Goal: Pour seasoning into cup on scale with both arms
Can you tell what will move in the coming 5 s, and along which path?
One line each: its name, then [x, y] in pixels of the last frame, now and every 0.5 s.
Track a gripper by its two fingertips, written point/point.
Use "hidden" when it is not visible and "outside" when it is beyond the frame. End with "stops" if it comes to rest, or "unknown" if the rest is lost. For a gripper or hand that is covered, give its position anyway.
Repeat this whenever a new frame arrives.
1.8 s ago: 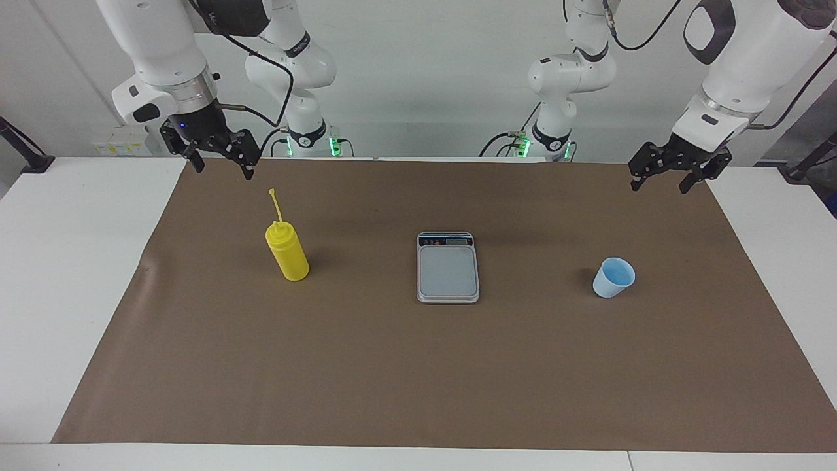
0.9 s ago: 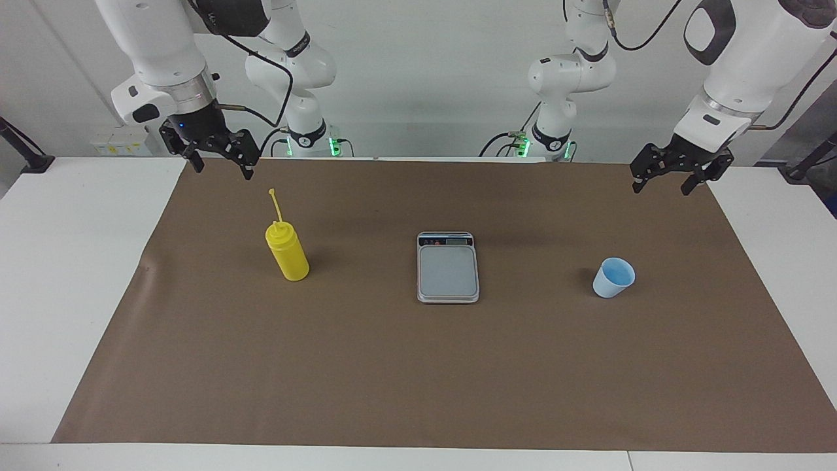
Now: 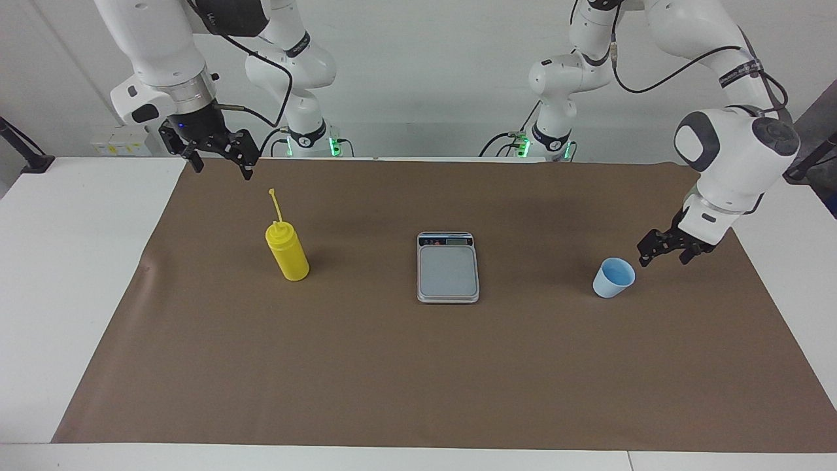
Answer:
light blue cup: [613, 277] [613, 277] [613, 277] [619, 280] [624, 281] [535, 260] [473, 256] [451, 261] stops
robot's left gripper: [647, 262]/[685, 259] [624, 276]/[658, 270] [616, 279]/[647, 273] [624, 280]/[633, 278] [639, 281]/[640, 281] [555, 262]/[557, 261] [475, 254]/[476, 254] [466, 265]/[467, 264] [465, 269]/[466, 269] [462, 266]/[492, 264] [544, 241]/[586, 240]

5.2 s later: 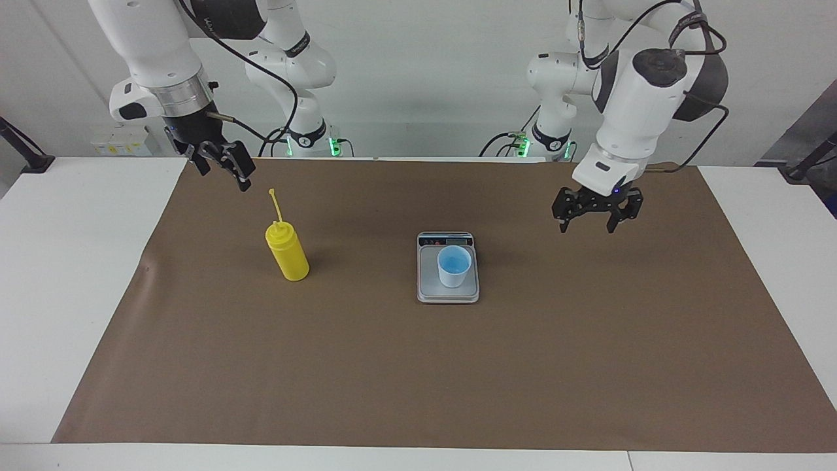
yellow squeeze bottle: [286, 249] [286, 249] [286, 249] [286, 249] [286, 249] [286, 249] [287, 249] [289, 251] [297, 252] [356, 267] [384, 273]
robot's left gripper: [564, 230]/[608, 230] [608, 193]/[655, 193] [617, 184]/[664, 185] [626, 182]/[673, 184] stops
robot's right gripper: [206, 172]/[244, 186] [220, 188]/[238, 212] [225, 204]/[229, 232] [235, 231]/[236, 260] [258, 255]/[259, 282] [280, 242]/[282, 268] [287, 239]/[287, 267] [293, 245]/[293, 267] [304, 248]/[301, 270] [360, 265]/[356, 284] [385, 271]/[385, 290]

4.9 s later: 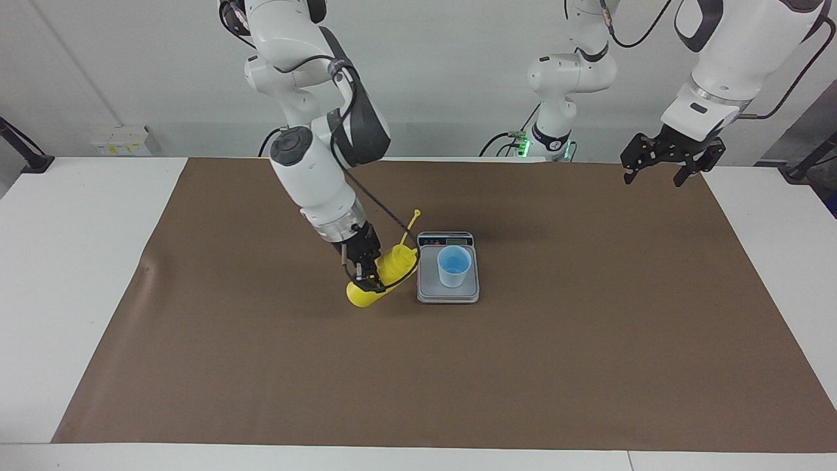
yellow squeeze bottle: [383, 273] [390, 273] [392, 273] [390, 273] [389, 271] [390, 268] [391, 266] [395, 268] [394, 268] [392, 267] [368, 245]
robot's right gripper: [382, 271]/[381, 290] [388, 270]/[392, 287] [388, 269]/[395, 286] [382, 270]/[391, 286] [379, 267]/[389, 283] [380, 263]/[391, 279] [382, 260]/[393, 276] [386, 264]/[396, 279] [385, 266]/[394, 281] [387, 263]/[395, 279] [365, 242]/[364, 259]

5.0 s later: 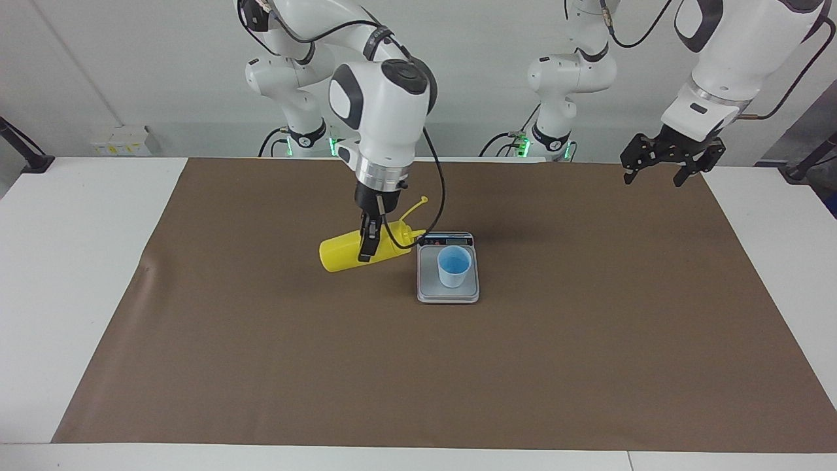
yellow squeeze bottle: [368, 245] [334, 233] [306, 228] [292, 233] [272, 235] [267, 229] [261, 229] [259, 235] [257, 240] stops
robot's right gripper: [364, 242]/[363, 259] [334, 230]/[327, 250] [309, 225]/[303, 245] [297, 231]/[294, 250] [277, 233]/[274, 250] [273, 228]/[275, 242] [260, 228]/[264, 240] [257, 226]/[263, 242] [244, 225]/[252, 244] [222, 218]/[237, 238] [217, 207]/[248, 224]

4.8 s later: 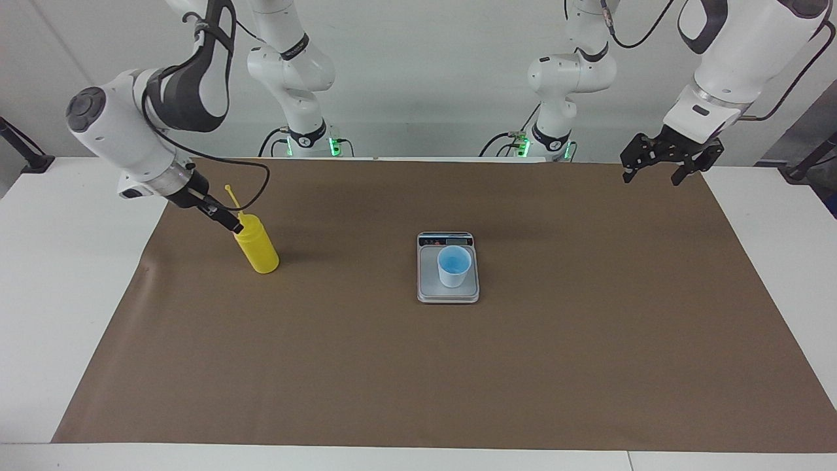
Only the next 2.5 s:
robot's right gripper: [216, 212]/[239, 230] [219, 207]/[254, 222] [211, 191]/[250, 204] [202, 166]/[247, 174] [205, 166]/[253, 170] [211, 166]/[259, 169]

